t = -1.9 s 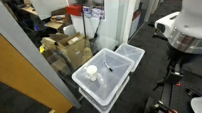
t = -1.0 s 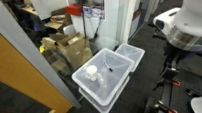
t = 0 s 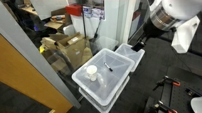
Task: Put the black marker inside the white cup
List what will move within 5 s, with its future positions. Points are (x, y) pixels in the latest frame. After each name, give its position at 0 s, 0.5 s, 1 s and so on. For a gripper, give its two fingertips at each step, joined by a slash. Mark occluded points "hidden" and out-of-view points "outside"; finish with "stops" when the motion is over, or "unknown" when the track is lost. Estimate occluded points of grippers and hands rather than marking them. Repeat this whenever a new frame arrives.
gripper: (141, 36)/(133, 49) (133, 33)/(124, 42) (129, 31)/(120, 38) (123, 33)/(114, 40) (117, 40)/(109, 46) (115, 45)/(107, 51) (113, 49)/(106, 54) (112, 52)/(105, 57) (112, 53)/(105, 58) (113, 57)/(107, 61) (112, 58)/(105, 62)

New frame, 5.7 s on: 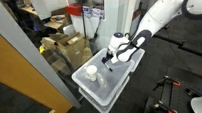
gripper: (111, 60)/(104, 63) (108, 60)/(102, 63) (109, 62)/(103, 66) (109, 64)/(103, 67) (109, 64)/(103, 68) (109, 65)/(104, 67) (107, 66)/(106, 67) (107, 66)/(106, 66) (107, 64)/(106, 64) (107, 61)/(106, 62) (108, 59)/(107, 60)

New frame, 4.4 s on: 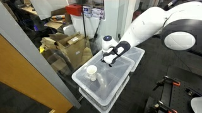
gripper: (107, 61)/(106, 62) (108, 59)/(107, 60) (109, 56)/(108, 57) (110, 53)/(108, 54) (109, 50)/(108, 51) (108, 49)/(107, 50) (107, 48)/(105, 49) (103, 47)/(102, 48) (100, 48)/(99, 49) (98, 48)/(97, 49) (98, 48)/(96, 50)

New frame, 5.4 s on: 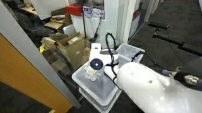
black marker: hidden hidden hidden hidden hidden hidden (84, 62) (85, 63) (85, 63) (86, 65) (89, 70)
gripper: (96, 49)/(94, 50) (91, 50)/(90, 52) (87, 52)/(86, 53) (84, 56)/(83, 57) (84, 58)/(83, 59) (84, 58)/(82, 60) (84, 60)/(82, 61) (85, 60)/(84, 62) (85, 60)/(84, 62) (85, 62)/(84, 64) (87, 61)/(83, 66)

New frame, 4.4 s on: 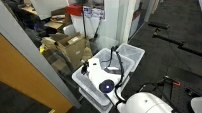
black marker: (86, 64) (89, 69) (91, 73) stops
gripper: (85, 62)/(84, 64) (87, 62)/(84, 66) (89, 59)/(82, 67) (90, 55)/(82, 64) (91, 50)/(83, 58) (89, 47)/(80, 56) (86, 44)/(77, 53) (82, 43)/(73, 51) (82, 42)/(73, 49) (83, 40)/(74, 47) (84, 37)/(76, 44)

